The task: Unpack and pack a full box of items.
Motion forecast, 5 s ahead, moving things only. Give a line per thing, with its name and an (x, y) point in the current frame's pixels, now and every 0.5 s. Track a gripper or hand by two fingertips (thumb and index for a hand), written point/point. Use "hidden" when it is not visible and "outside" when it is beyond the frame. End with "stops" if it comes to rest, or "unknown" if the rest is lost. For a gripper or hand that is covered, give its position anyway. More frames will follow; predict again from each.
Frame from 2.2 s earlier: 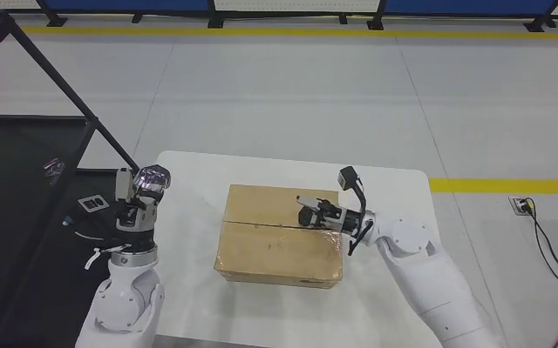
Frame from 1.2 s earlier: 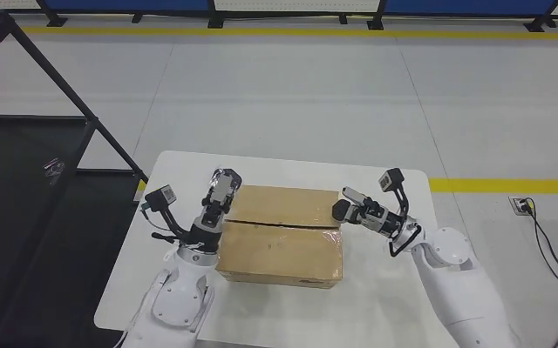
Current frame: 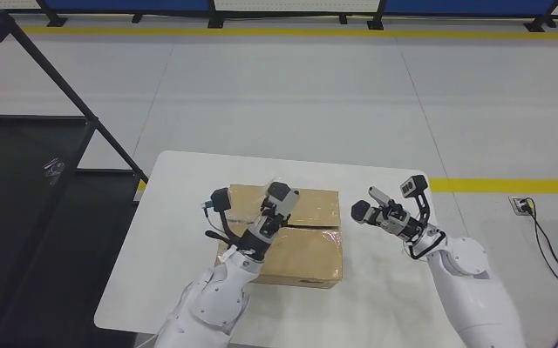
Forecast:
clear tape strip: (251, 207) (260, 211) (267, 215) (273, 219) (278, 220) (280, 221) (282, 222) stops
robot's left gripper: (282, 185)/(295, 193) (295, 192)/(312, 201) (309, 199)/(330, 209) (320, 203)/(344, 215) (328, 204)/(356, 216) (331, 202)/(360, 212) (337, 202)/(367, 211) (344, 203)/(375, 213) (351, 197)/(380, 211) (246, 176)/(252, 200) (113, 203)/(89, 212)
robot's right gripper: (373, 188)/(353, 208) (383, 189)/(360, 208) (393, 191)/(368, 210) (399, 192)/(372, 211) (403, 194)/(375, 213) (405, 194)/(377, 213) (405, 195)/(377, 213) (437, 195)/(400, 211) (458, 201)/(415, 215) (423, 183)/(391, 201) (381, 184)/(364, 202)

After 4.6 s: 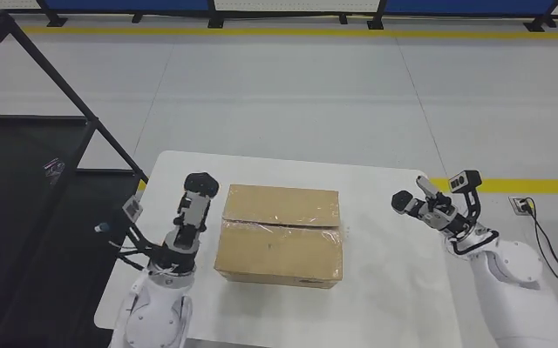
robot's left gripper: (205, 175)/(203, 197) (117, 207)/(93, 215) (151, 210)/(137, 211) (178, 215)/(173, 213) (192, 223)/(189, 220) (206, 227)/(203, 223) (215, 227)/(211, 224) (221, 229)/(216, 226) (200, 228)/(190, 223) stops
robot's right gripper: (422, 177)/(394, 197) (359, 191)/(348, 208) (315, 207)/(319, 224) (304, 207)/(313, 226) (284, 210)/(296, 228) (259, 201)/(272, 224) (238, 200)/(254, 222) (232, 196)/(245, 220) (226, 203)/(244, 225) (253, 205)/(268, 223) (291, 200)/(302, 220)

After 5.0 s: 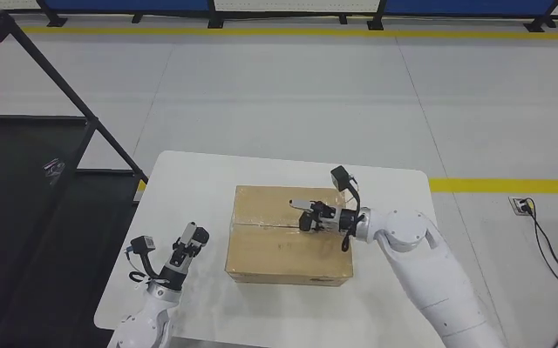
robot's left gripper: (201, 229)/(192, 224) (203, 227)/(195, 221) (204, 226)/(197, 219) (207, 224)/(201, 217) (209, 223)/(203, 215) (211, 223)/(206, 215) (213, 225)/(207, 217) (218, 227)/(212, 220) (211, 226)/(202, 220) (199, 229)/(186, 223) (174, 220)/(155, 215)
robot's right gripper: (291, 200)/(302, 220) (326, 194)/(328, 214) (345, 196)/(347, 217) (355, 204)/(352, 224) (347, 207)/(351, 230) (344, 205)/(350, 231) (368, 183)/(356, 205) (309, 199)/(317, 221) (277, 202)/(291, 224) (261, 192)/(275, 214) (342, 168)/(334, 187)

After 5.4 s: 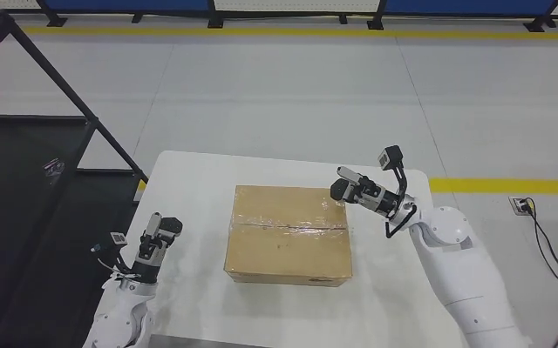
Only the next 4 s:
robot's left gripper: (174, 220)/(156, 215) (174, 220)/(156, 215) (174, 220)/(156, 215) (174, 220)/(156, 215) (174, 220)/(156, 215) (174, 220)/(156, 215) (174, 220)/(156, 215) (176, 220)/(158, 219) (152, 216)/(145, 219)
robot's right gripper: (341, 168)/(333, 187) (341, 168)/(333, 187) (341, 168)/(333, 187) (341, 168)/(333, 187) (341, 168)/(333, 187) (341, 168)/(333, 187) (341, 168)/(333, 187) (339, 168)/(332, 184) (370, 169)/(382, 174)

